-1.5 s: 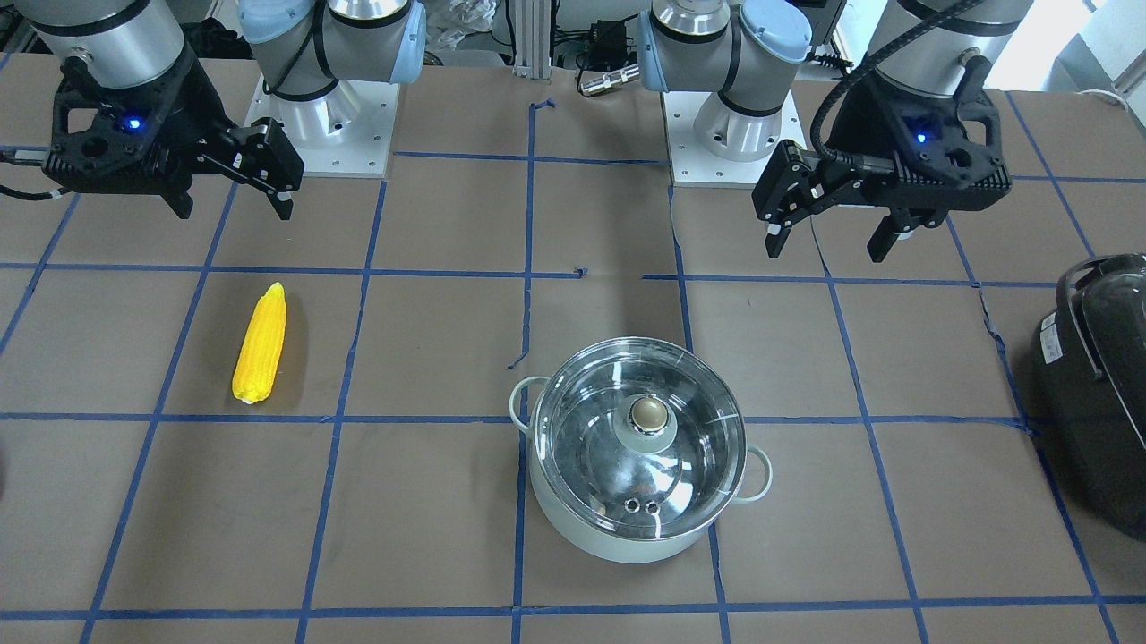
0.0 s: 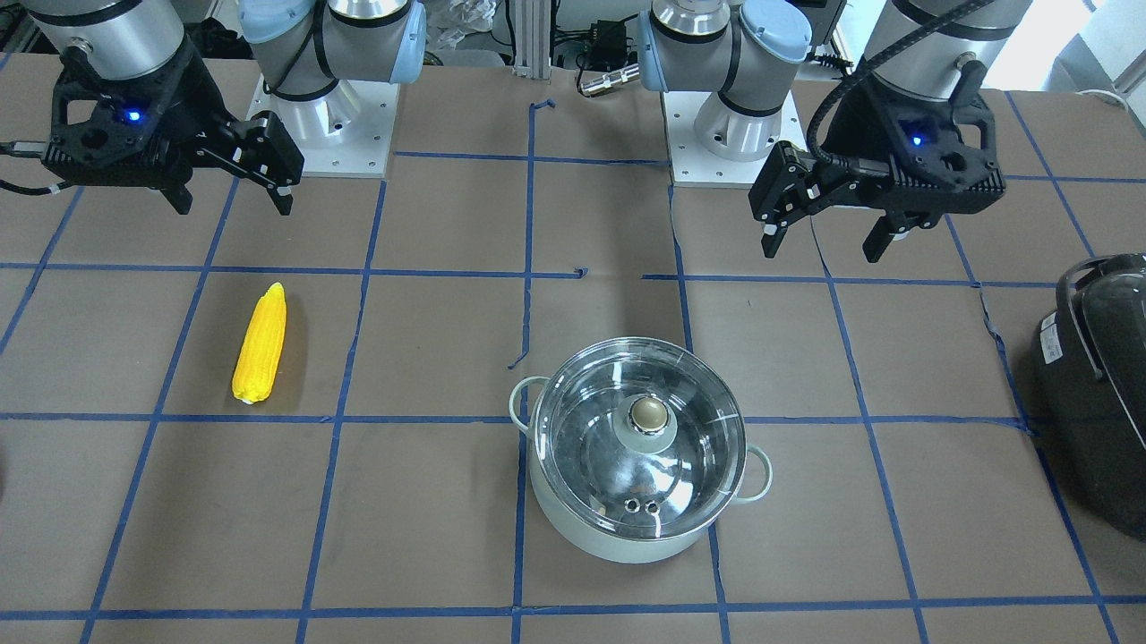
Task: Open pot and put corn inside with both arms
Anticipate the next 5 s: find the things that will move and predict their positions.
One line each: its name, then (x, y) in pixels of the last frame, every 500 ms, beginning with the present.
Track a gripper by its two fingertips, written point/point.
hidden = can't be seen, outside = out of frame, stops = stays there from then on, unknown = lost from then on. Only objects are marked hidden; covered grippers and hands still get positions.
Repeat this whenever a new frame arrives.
yellow corn cob: (260, 343) (260, 343) (260, 343) (260, 343) (260, 343) (260, 343) (260, 343) (260, 343) (260, 343) (260, 343) (303, 353)
glass pot lid with knob: (639, 435) (639, 435) (639, 435) (639, 435) (639, 435) (639, 435) (641, 432) (646, 426) (650, 421) (742, 412) (823, 413)
robot's left gripper: (862, 257)/(770, 253) (856, 252)/(764, 251) (840, 258)/(750, 256) (779, 308)/(689, 305) (711, 389)/(625, 386) (688, 416)/(607, 414) (682, 426)/(605, 424) (673, 428)/(619, 427) (669, 422)/(627, 421) (752, 388)/(707, 389) (914, 403)/(874, 404)
robot's right gripper: (286, 210)/(193, 209) (287, 206)/(194, 206) (286, 206)/(192, 205) (285, 211)/(192, 210) (280, 257)/(193, 253) (263, 316)/(187, 310) (291, 330)/(222, 327) (295, 343)/(229, 342) (294, 348)/(231, 346) (295, 354)/(242, 352) (272, 368)/(242, 366)

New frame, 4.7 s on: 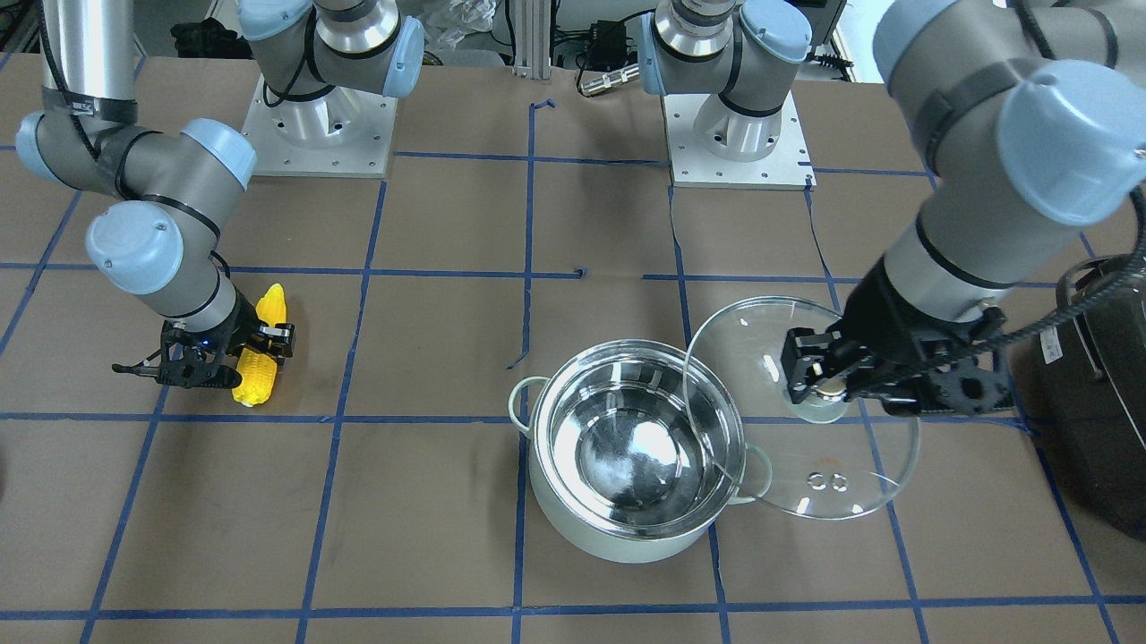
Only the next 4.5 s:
yellow corn cob: (260, 343) (338, 361) (416, 378) (522, 404) (611, 431) (624, 444) (636, 454) stops
glass pot lid with knob: (802, 408) (839, 417) (877, 426) (892, 434) stops
robot's left gripper: (835, 392)/(792, 394) (947, 413)/(910, 414) (937, 425)/(905, 425) (922, 428)/(892, 429) (932, 429)/(887, 431) (949, 423)/(888, 426) (962, 364)/(895, 368) (962, 270)/(888, 278) (885, 246)/(803, 250) (821, 246)/(732, 244)
robot's right gripper: (286, 359)/(249, 357) (267, 379)/(236, 376) (381, 388)/(346, 382) (555, 420)/(523, 414) (629, 445)/(598, 440) (641, 462)/(610, 460) (660, 445)/(588, 446) (619, 407)/(535, 405) (408, 344)/(315, 342) (313, 268)/(225, 265)

